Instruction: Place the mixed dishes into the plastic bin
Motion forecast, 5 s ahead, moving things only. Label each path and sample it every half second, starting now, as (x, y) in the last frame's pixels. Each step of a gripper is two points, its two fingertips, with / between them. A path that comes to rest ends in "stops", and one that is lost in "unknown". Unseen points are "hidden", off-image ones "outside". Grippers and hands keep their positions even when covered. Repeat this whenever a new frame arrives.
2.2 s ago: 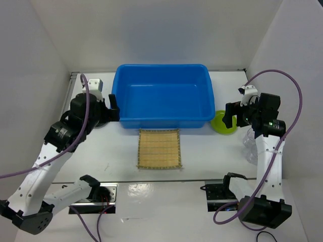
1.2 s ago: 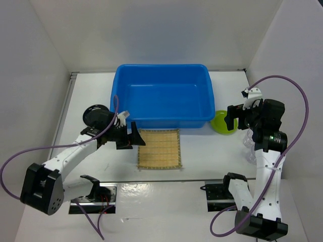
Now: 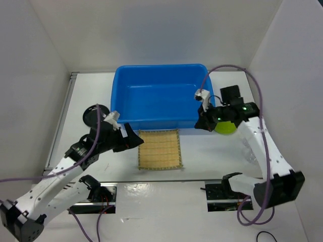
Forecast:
blue plastic bin: (163, 97) (163, 96) (161, 92) (159, 84) stops
square bamboo mat: (160, 150) (160, 150) (161, 149) (162, 149) (163, 148) (163, 147) (169, 141) (169, 137) (169, 106) (167, 81) (170, 78)
robot's left gripper: (131, 145)/(143, 141) (136, 165)/(150, 160) (141, 165)/(154, 160) (143, 164)/(156, 159) (143, 162)/(156, 157) (145, 159)/(157, 154) (154, 153)/(159, 151) (156, 147)/(156, 147) (147, 120)/(147, 120) (152, 76)/(152, 76) (165, 81)/(165, 81)
robot's right gripper: (195, 127)/(195, 127) (179, 141)/(179, 141) (174, 131)/(174, 131) (167, 114)/(167, 114) (174, 136)/(174, 136) (177, 143)/(177, 143) (179, 137)/(179, 137) (177, 135)/(177, 135) (208, 112)/(208, 112) (233, 115)/(233, 115) (234, 114)/(234, 114)

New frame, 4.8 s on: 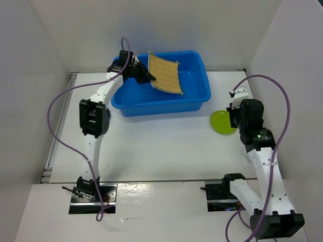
square bamboo mat: (165, 74) (178, 84) (176, 87) stops
black plate: (96, 116) (96, 116) (96, 116) (96, 116) (96, 116) (96, 116) (97, 116) (96, 105) (90, 73) (133, 35) (161, 70)
robot's left gripper: (156, 80)/(156, 80) (166, 90)/(169, 86) (133, 72)/(147, 65) (75, 107)/(90, 98) (62, 125)/(72, 112) (79, 129)/(86, 117) (88, 124)/(92, 115) (94, 120)/(94, 120) (63, 77)/(63, 77) (141, 49)/(141, 49) (163, 84)/(163, 84)
robot's right gripper: (233, 115)/(233, 115) (234, 115)/(234, 114) (227, 116)/(243, 113) stops

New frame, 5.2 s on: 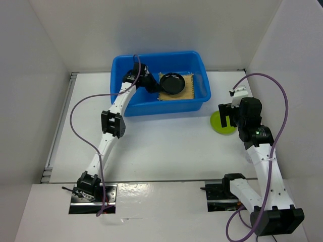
green plate: (224, 122) (224, 122) (224, 122) (223, 122) (221, 122) (229, 112) (238, 88) (216, 69) (181, 75) (165, 89) (166, 89)
robot's left gripper: (164, 90)/(164, 90) (161, 91)/(168, 83) (145, 73)/(161, 69) (104, 110)/(119, 108) (108, 114)/(122, 113) (107, 112)/(122, 111) (107, 112)/(121, 110) (106, 111)/(121, 110) (105, 112)/(119, 110) (106, 114)/(120, 113) (109, 114)/(120, 113)
robot's right gripper: (224, 117)/(243, 113) (223, 117)/(242, 113) (219, 123)/(235, 119) (224, 124)/(238, 123) (229, 123)/(234, 123) (236, 118)/(236, 118) (245, 81)/(245, 81) (226, 48)/(226, 48) (179, 65)/(179, 65) (172, 76)/(174, 75) (176, 75)/(182, 69)

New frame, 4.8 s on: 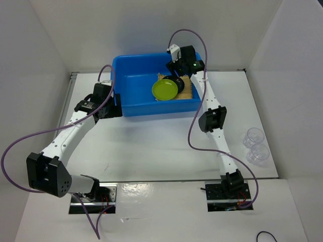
clear plastic cup: (253, 138) (253, 138) hidden hidden (253, 138) (253, 138) hidden hidden (176, 59) hidden (147, 92)
robot's left gripper: (106, 114)/(120, 113) (120, 101)/(121, 100) (144, 79)/(144, 79) (153, 88)/(153, 88) (150, 95)/(150, 95) (142, 93)/(146, 92) (132, 72)/(137, 71) (108, 67)/(113, 65) (83, 99)/(97, 94) (77, 102)/(94, 95) (77, 106)/(95, 100)
robot's right gripper: (173, 75)/(182, 68) (187, 80)/(192, 76) (233, 119)/(234, 119) (234, 115)/(236, 115) (233, 115)/(243, 114) (241, 129)/(254, 127) (247, 132)/(247, 132) (240, 85)/(240, 85) (178, 57)/(178, 57) (141, 90)/(141, 90) (142, 96)/(145, 90)

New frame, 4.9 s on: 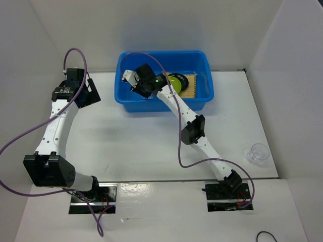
clear plastic cup: (258, 154) (258, 154) (258, 154) (258, 154) (258, 154) (255, 138) (209, 104) (146, 94) (133, 96) (132, 98) (133, 100)
robot's left gripper: (77, 106)/(95, 100) (78, 111)/(95, 104) (88, 111)/(103, 105) (100, 110)/(111, 103) (101, 102)/(111, 94) (101, 106)/(112, 97) (94, 110)/(104, 101) (90, 112)/(100, 103) (87, 115)/(98, 107) (85, 117)/(96, 108) (82, 116)/(93, 107)
robot's right gripper: (142, 95)/(145, 91) (148, 83)/(159, 68) (226, 100)/(244, 91) (259, 134)/(280, 135) (256, 149)/(273, 153) (263, 145)/(263, 145) (229, 68)/(229, 68) (143, 84)/(143, 83) (133, 89)/(133, 89) (133, 95)/(135, 91) (140, 68)/(144, 63)

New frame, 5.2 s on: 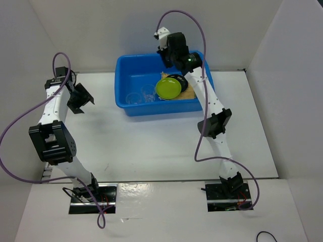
green plate: (169, 88) (169, 88) (169, 88) (169, 88) (169, 88) (168, 89) (170, 90) (171, 90) (171, 88) (171, 86) (174, 85)
robot's left gripper: (84, 112)/(93, 104) (84, 103)/(94, 94) (84, 102)/(94, 93) (85, 107)/(95, 98) (81, 107)/(92, 97) (79, 109)/(90, 99) (79, 110)/(90, 100) (78, 112)/(89, 102) (77, 112)/(88, 102) (78, 115)/(89, 105) (79, 116)/(89, 105)
robot's right gripper: (164, 60)/(164, 60) (166, 83)/(176, 74) (176, 80)/(188, 73) (178, 85)/(188, 79) (175, 92)/(184, 87) (178, 89)/(178, 89) (177, 88)/(183, 85) (176, 90)/(180, 87) (180, 87)/(180, 87) (183, 85)/(183, 85) (187, 79)/(191, 78)

